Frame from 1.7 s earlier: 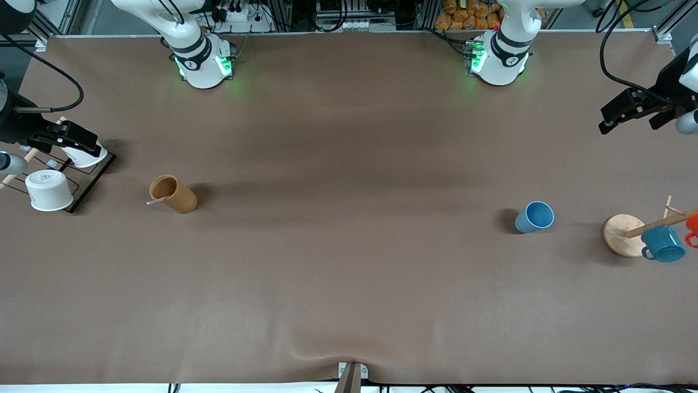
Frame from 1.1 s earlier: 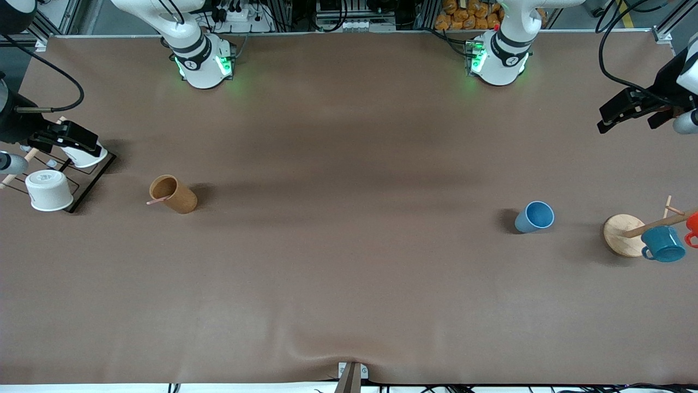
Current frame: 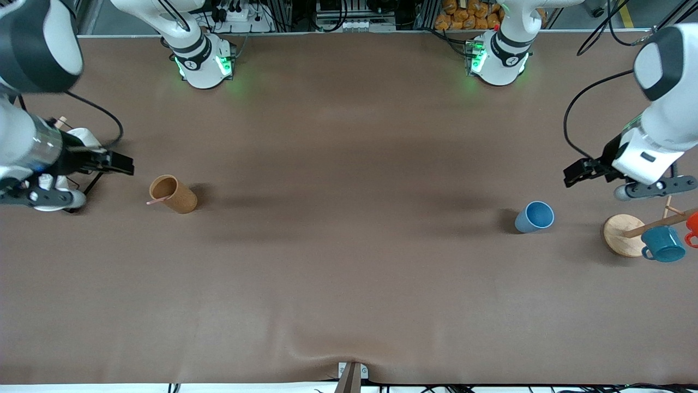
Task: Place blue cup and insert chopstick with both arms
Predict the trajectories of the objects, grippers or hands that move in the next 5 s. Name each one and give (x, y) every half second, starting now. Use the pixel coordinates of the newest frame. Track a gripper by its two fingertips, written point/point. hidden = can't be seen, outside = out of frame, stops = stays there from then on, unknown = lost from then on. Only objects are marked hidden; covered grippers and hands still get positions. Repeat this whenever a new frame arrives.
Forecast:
blue cup: (534, 217) (534, 217) (534, 217) (534, 217) (528, 217) (520, 216) (472, 202) (419, 186) (383, 176) (361, 175) (352, 174)
pink chopstick: (167, 198) (167, 198) (167, 198) (167, 198) (170, 197) (173, 197) (168, 190) (154, 176) (143, 164) (145, 158) (175, 157)
robot's left gripper: (567, 185)/(604, 180) (558, 205)/(592, 202) (544, 214)/(575, 212) (541, 218)/(567, 216) (542, 218)/(555, 217) (535, 216)/(536, 216) (483, 202)/(484, 202) (429, 183)/(431, 182) (390, 171)/(391, 170) (369, 168)/(370, 167) (358, 164)/(359, 163)
robot's right gripper: (90, 170)/(131, 171) (123, 194)/(158, 195) (135, 201)/(160, 203) (147, 201)/(160, 203) (153, 200)/(161, 201) (154, 200)/(157, 201) (150, 197)/(154, 197) (132, 180)/(136, 180) (114, 164)/(118, 165) (114, 154)/(119, 154) (154, 145)/(159, 146)

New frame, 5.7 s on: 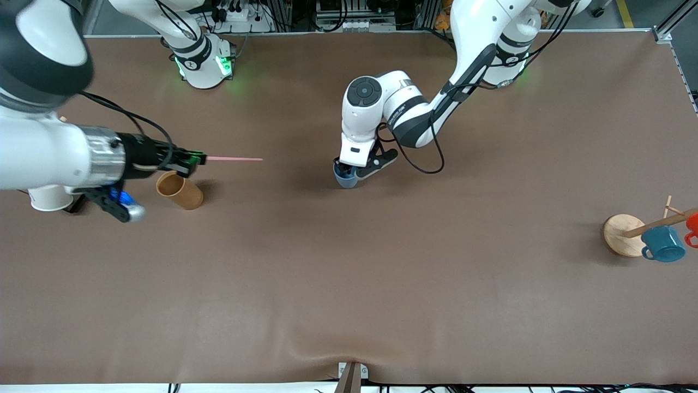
pink chopstick: (232, 159) (267, 167) (302, 174) (323, 174) (338, 172) stops
robot's left gripper: (347, 171)/(362, 162) (358, 178)/(384, 162) (392, 185)/(422, 168) (432, 187)/(466, 173) (472, 183)/(510, 173) (500, 179)/(541, 170) (518, 174)/(561, 167) (575, 160)/(621, 157) (598, 151)/(645, 148) (590, 142)/(635, 140) (587, 138)/(632, 137)
robot's right gripper: (204, 157)/(207, 158) (248, 167)/(251, 169) (280, 176)/(283, 178) (303, 176)/(306, 179) (323, 171)/(325, 173) (317, 158)/(334, 175) (256, 159)/(279, 185) (189, 186)/(218, 204) (99, 194)/(136, 196) (84, 161)/(128, 159) (75, 134)/(121, 132)

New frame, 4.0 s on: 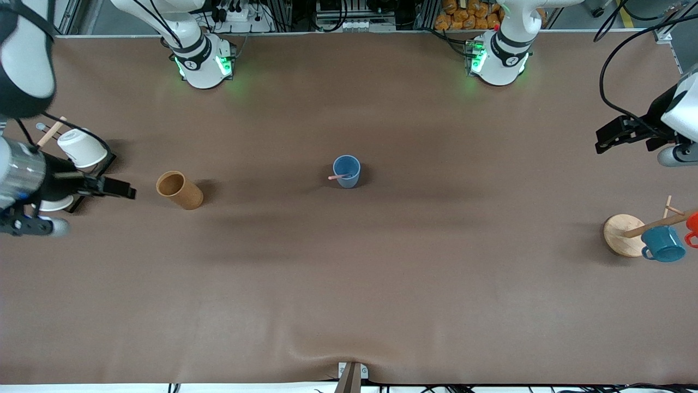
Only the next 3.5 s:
robot's left gripper: (599, 150)/(645, 147) (589, 142)/(634, 140) (587, 138)/(632, 137) (587, 139)/(632, 137) (588, 139)/(633, 137) stops
robot's right gripper: (97, 193)/(135, 195) (84, 159)/(128, 157) (75, 134)/(121, 132) (75, 133)/(120, 131) (65, 129)/(111, 129) (52, 132)/(98, 133) (51, 132)/(97, 133) (57, 134)/(102, 135)

